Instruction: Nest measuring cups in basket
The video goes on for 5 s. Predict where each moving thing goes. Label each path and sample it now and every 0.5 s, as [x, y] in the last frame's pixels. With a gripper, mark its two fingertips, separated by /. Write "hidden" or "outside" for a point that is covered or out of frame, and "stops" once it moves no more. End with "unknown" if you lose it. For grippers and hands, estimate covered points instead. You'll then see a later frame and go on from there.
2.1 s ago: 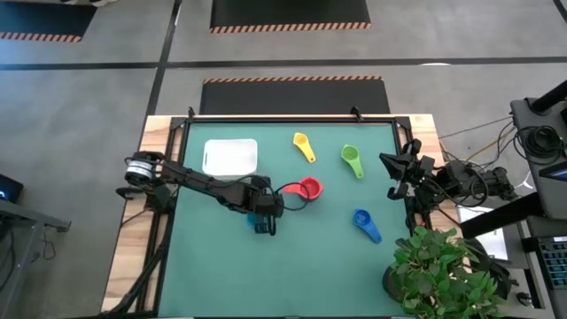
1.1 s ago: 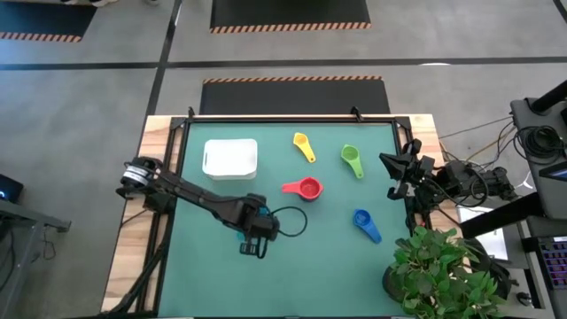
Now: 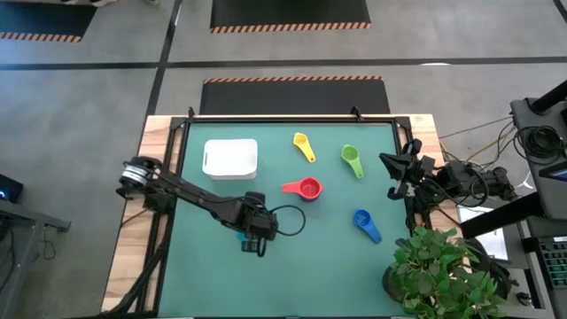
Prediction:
teal measuring cup: [253, 222] [253, 222] [254, 222] [264, 220] [284, 206] [296, 195] [300, 191] [303, 187] [303, 187] hidden hidden
left gripper: [244, 219]/[252, 233] [247, 225]/[252, 229] [248, 224]/[252, 229] [260, 220]/[262, 225] [280, 204]/[281, 209] [291, 192]/[292, 199] [293, 188]/[294, 194] [295, 184]/[296, 190] [296, 183]/[296, 189] [299, 181]/[296, 193] [300, 183]/[293, 199]

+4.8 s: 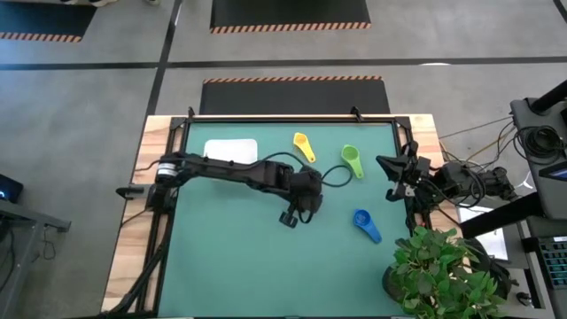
left gripper: [300, 181]/[293, 198] [299, 185]/[292, 202] [288, 187]/[286, 194] [280, 182]/[279, 185] [276, 173]/[275, 176] [272, 164]/[271, 166] [269, 161]/[268, 163] stops
right gripper: [377, 156]/[376, 159] [377, 157]/[376, 159] [368, 158]/[367, 161] [360, 162]/[359, 165] [360, 159]/[359, 162] [358, 166]/[357, 169] [358, 165]/[356, 172] [362, 160]/[354, 168] stops

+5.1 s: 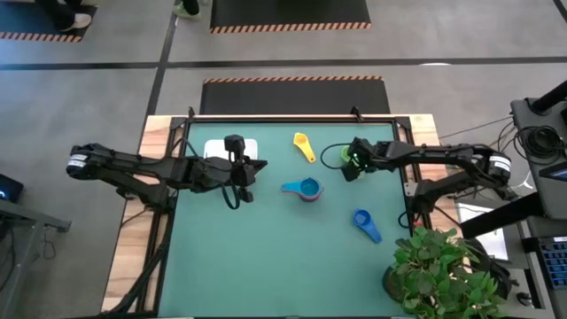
green measuring cup: [352, 160] [352, 161] [350, 158] [332, 162] [322, 168] [316, 175] [312, 175] [310, 175] [309, 176] [309, 179] [304, 181]
left gripper: [268, 161]/[268, 163] [268, 161]/[268, 163] [269, 164]/[268, 167] [276, 168]/[275, 170] [284, 175]/[283, 179] [291, 174]/[293, 187] [299, 167]/[304, 184] [301, 165]/[308, 180] [301, 166]/[308, 177] [303, 168]/[307, 176] [301, 167]/[299, 175]
right gripper: [361, 165]/[351, 169] [358, 167]/[353, 169] [356, 163]/[351, 166] [340, 167]/[334, 174] [332, 171]/[324, 179] [326, 176]/[318, 185] [323, 174]/[316, 186] [320, 175]/[313, 186] [319, 175]/[313, 186] [321, 173]/[310, 189] [316, 176]/[302, 191]

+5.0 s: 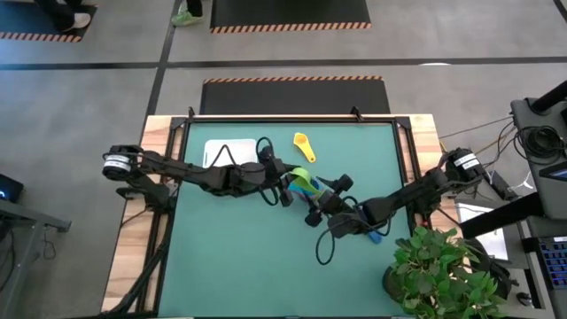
green measuring cup: [304, 181] [286, 182] [286, 189] [295, 191] [300, 191] [302, 190] [302, 191] [302, 196] [295, 202] [286, 208] [279, 214]
left gripper: [301, 167]/[299, 175] [286, 167]/[283, 177] [287, 175]/[283, 185] [295, 178]/[292, 186] [300, 179]/[297, 187] [302, 179]/[298, 187] [301, 179]/[297, 187] [297, 181]/[292, 189] [290, 190]/[286, 198] [282, 199]/[279, 207] [276, 206]/[273, 216]
right gripper: [316, 176]/[302, 191] [316, 185]/[301, 199] [311, 186]/[302, 202] [310, 180]/[303, 197] [310, 177]/[302, 194] [309, 178]/[302, 193] [309, 180]/[303, 190] [308, 181]/[305, 187] [309, 184]/[307, 188] [312, 186]/[311, 189] [313, 189]/[313, 191]

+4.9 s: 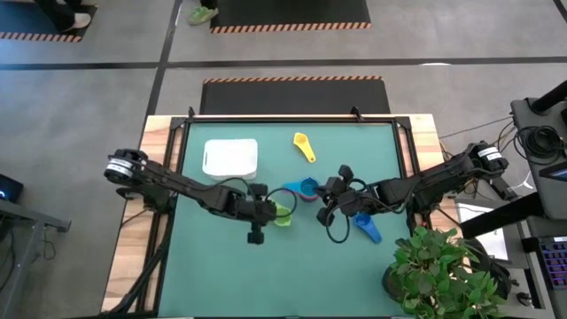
green measuring cup: [279, 214] [279, 213] [278, 212] [278, 212] [279, 211] [287, 203] [298, 190] [301, 187] stops
left gripper: [276, 207]/[274, 215] [276, 203]/[269, 215] [275, 201]/[266, 212] [274, 202]/[267, 210] [274, 204]/[269, 209] [280, 197]/[277, 202] [290, 187]/[289, 192] [294, 184]/[293, 190] [296, 183]/[295, 189] [294, 180]/[293, 191] [290, 178]/[289, 189]
right gripper: [314, 188]/[314, 191] [313, 191]/[313, 193] [313, 191]/[313, 194] [313, 191]/[313, 194] [313, 191]/[313, 194] [315, 189]/[315, 192] [318, 186]/[318, 189] [320, 185]/[320, 188] [321, 185]/[321, 188] [323, 187]/[323, 190] [334, 196]/[334, 200]

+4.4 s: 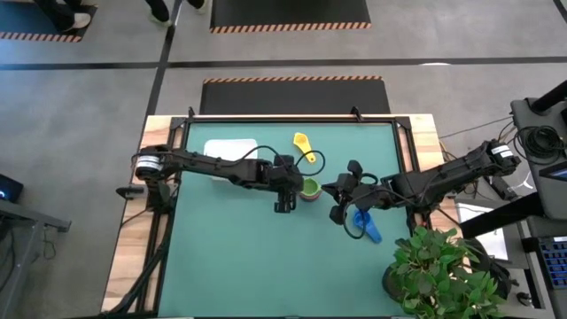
blue measuring cup: [367, 225] [367, 225] [367, 225] [367, 225] [367, 225] [367, 225] [363, 218] [357, 206] [341, 216] [318, 240] [303, 254]
left gripper: [295, 181]/[294, 191] [291, 179]/[290, 190] [287, 176]/[286, 188] [283, 175]/[283, 187] [283, 175]/[283, 187] [283, 175]/[283, 187] [283, 175]/[283, 187] [283, 175]/[283, 187] [285, 192]/[282, 204] [287, 222]/[280, 232] [292, 235]/[283, 247]
right gripper: [321, 185]/[321, 188] [332, 194]/[331, 198] [343, 203]/[342, 209] [354, 210]/[351, 219] [358, 212]/[351, 222] [359, 214]/[352, 221] [357, 214]/[350, 219] [353, 211]/[347, 216] [341, 223]/[336, 228] [322, 245]/[320, 252] [310, 258]/[310, 265]

